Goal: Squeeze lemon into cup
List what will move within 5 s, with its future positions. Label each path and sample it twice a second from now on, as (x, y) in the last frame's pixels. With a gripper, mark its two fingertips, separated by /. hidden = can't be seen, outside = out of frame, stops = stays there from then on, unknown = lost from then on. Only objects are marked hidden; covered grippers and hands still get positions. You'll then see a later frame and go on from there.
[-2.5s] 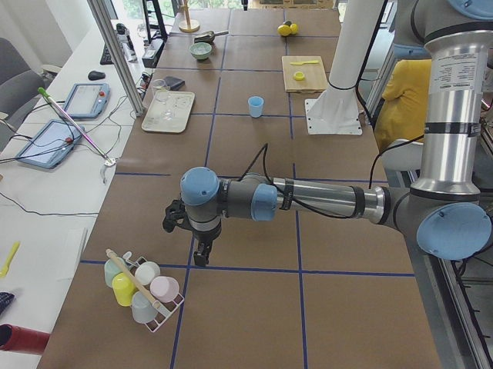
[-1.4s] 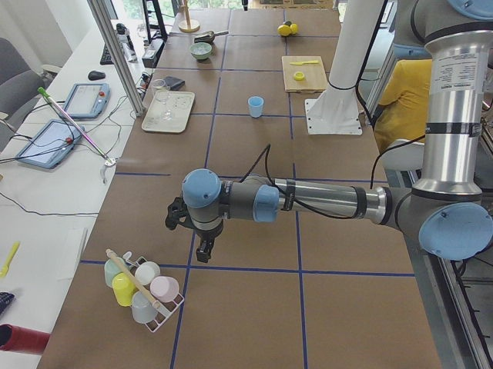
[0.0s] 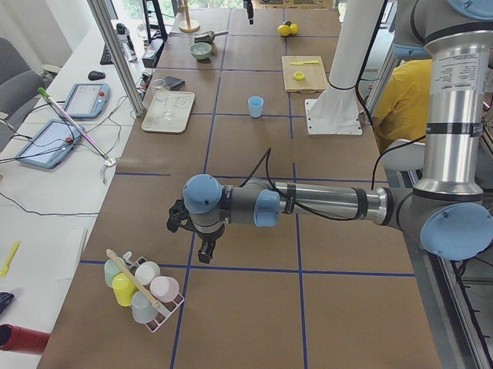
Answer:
robot's right gripper: (253, 26)/(251, 20) (262, 42)/(260, 36) (278, 58)/(275, 51) (295, 72)/(291, 64) (299, 77)/(296, 69) (299, 79)/(296, 70) stops

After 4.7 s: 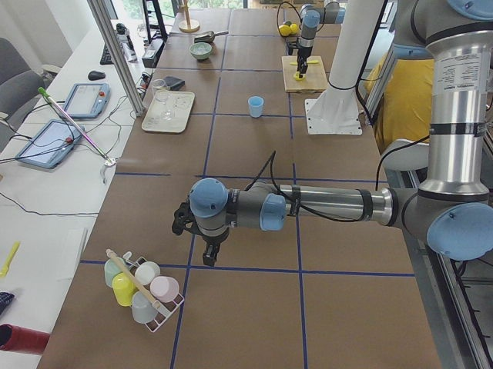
yellow lemon slice: (299, 75) (299, 74) (299, 74) (291, 75) (282, 77) (269, 82) (253, 90) (253, 93) (255, 95) hidden hidden
robot's right gripper: (300, 79)/(298, 73) (300, 77)/(299, 73) (300, 76)/(299, 71) (297, 74)/(295, 70) (286, 78)/(285, 74) (267, 82)/(267, 79) (252, 93)/(253, 89) (252, 97)/(254, 93) (254, 98)/(256, 94) (254, 98)/(257, 92) (250, 75)/(254, 69)

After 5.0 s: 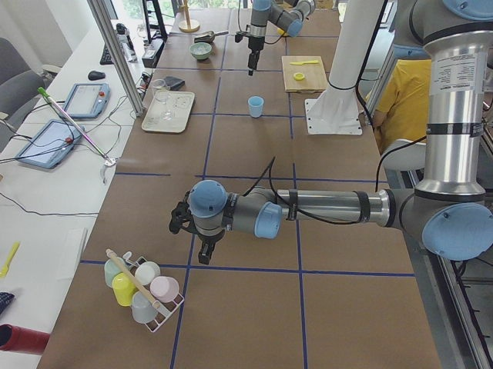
steel muddler with black tip: hidden hidden (236, 208) (236, 202) (234, 189) (233, 177) (234, 142) (239, 102) (244, 90) (249, 79) (249, 81)
robot's left gripper: (208, 257)/(217, 230) (213, 225)/(219, 203) (218, 217)/(222, 197) (218, 219)/(223, 201) (219, 215)/(222, 207) (217, 197)/(219, 192) (218, 135)/(222, 130) (223, 79)/(227, 76) (232, 62)/(237, 59) (241, 68)/(245, 65) (241, 71)/(244, 68)
robot's right gripper: (251, 77)/(254, 71) (246, 58)/(248, 52) (246, 55)/(247, 49) (246, 55)/(247, 49) (246, 55)/(247, 49) (246, 55)/(247, 49) (247, 53)/(249, 47) stops

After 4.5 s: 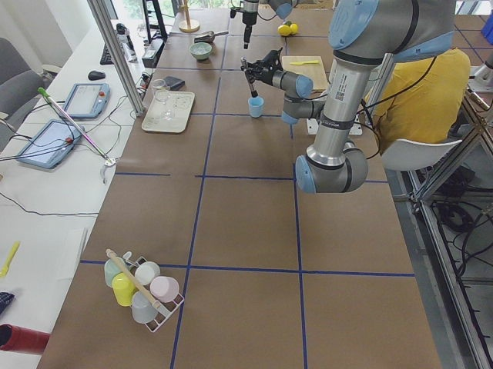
steel muddler with black tip: (250, 78) (249, 82) (248, 86) (249, 89) (249, 92) (250, 86) (251, 74) (237, 94) (223, 115) (208, 137) (218, 173)
robot's left gripper: (241, 68)/(245, 65) (240, 72)/(244, 68) (240, 76)/(244, 73) (240, 81)/(244, 79) (242, 84)/(245, 81) (242, 83)/(246, 80) (244, 63)/(248, 60) (228, 45)/(232, 42) (207, 78)/(211, 76) (192, 130)/(196, 126) (202, 180)/(204, 174)

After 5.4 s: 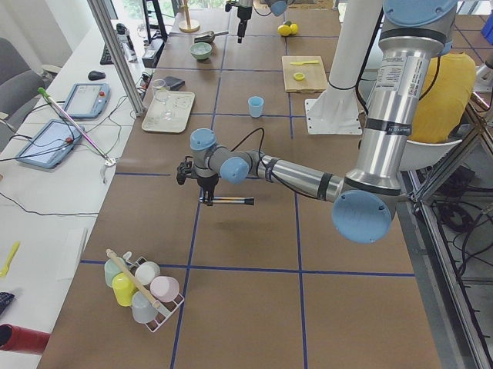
steel muddler with black tip: (226, 201) (230, 201) (233, 202) (236, 202) (237, 203) (237, 203) (237, 203) (237, 203) (237, 203) (237, 203) hidden
robot's left gripper: (210, 205)/(211, 200) (215, 206)/(216, 201) (220, 206)/(221, 201) (221, 208)/(222, 202) (221, 208)/(222, 202) (222, 208)/(223, 202) (220, 210)/(223, 197) (211, 197)/(215, 184) (186, 213)/(194, 198) (181, 248)/(190, 227) (195, 261)/(203, 233)
robot's right gripper: (240, 44)/(243, 38) (240, 44)/(243, 38) (240, 45)/(243, 39) (240, 45)/(243, 39) (240, 45)/(243, 39) (240, 45)/(243, 39) (240, 44)/(243, 39) (238, 41)/(240, 35) (232, 23)/(232, 19) (235, 12)/(233, 6) (237, 12)/(235, 7)

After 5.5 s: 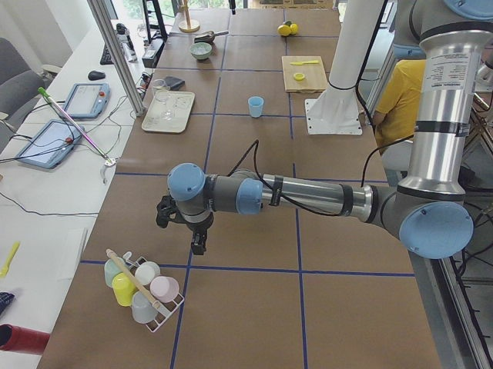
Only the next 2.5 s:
robot's left gripper: (203, 250)/(208, 223) (214, 247)/(219, 221) (218, 252)/(222, 226) (216, 250)/(220, 224) (218, 253)/(222, 227) (218, 261)/(224, 235)

